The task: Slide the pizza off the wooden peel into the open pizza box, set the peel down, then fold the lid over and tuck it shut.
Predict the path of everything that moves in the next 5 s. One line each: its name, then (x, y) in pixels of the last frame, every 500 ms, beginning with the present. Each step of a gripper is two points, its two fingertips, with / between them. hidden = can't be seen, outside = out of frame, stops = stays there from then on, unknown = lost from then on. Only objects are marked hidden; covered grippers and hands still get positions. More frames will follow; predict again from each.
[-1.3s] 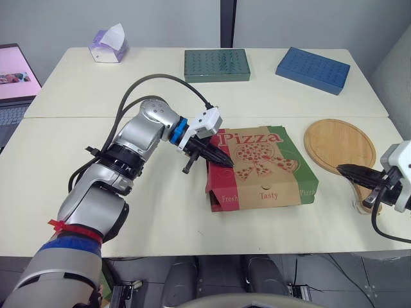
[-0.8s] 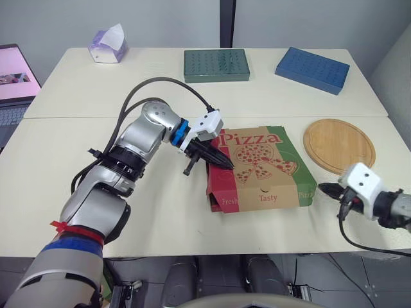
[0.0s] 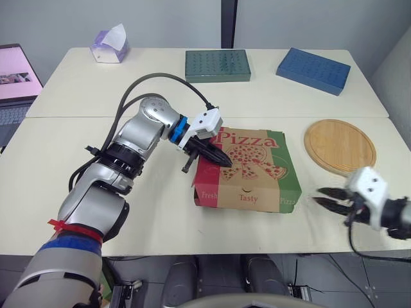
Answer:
left gripper: (231, 166)/(232, 164) (233, 166)/(234, 163) (236, 170)/(237, 167) (236, 177)/(237, 175) (236, 178)/(237, 176) (236, 179)/(237, 177) (235, 180)/(236, 177) (234, 181)/(236, 178) (229, 181)/(230, 179) (217, 182)/(218, 180) (205, 183)/(206, 181)
right gripper: (312, 198)/(317, 190) (289, 199)/(300, 163) (270, 199)/(278, 164) (271, 196)/(279, 163) (282, 196)/(288, 172) (293, 195)/(296, 182) (293, 192)/(295, 184) (285, 186)/(286, 181) (278, 183)/(279, 181) (273, 186)/(274, 184) (268, 189)/(270, 187)

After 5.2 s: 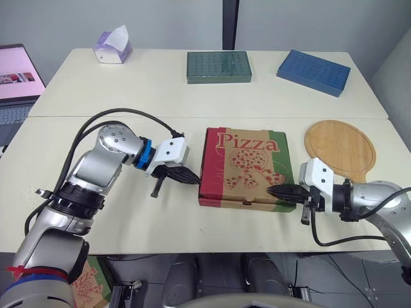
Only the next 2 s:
left gripper: (200, 184)/(201, 182) (217, 187)/(218, 185) (203, 165)/(204, 163) (202, 182)/(202, 180) (189, 176)/(189, 173)
right gripper: (266, 191)/(268, 188) (266, 193)/(267, 191) (286, 171)/(287, 168) (291, 165)/(293, 162) (298, 167)/(299, 166)

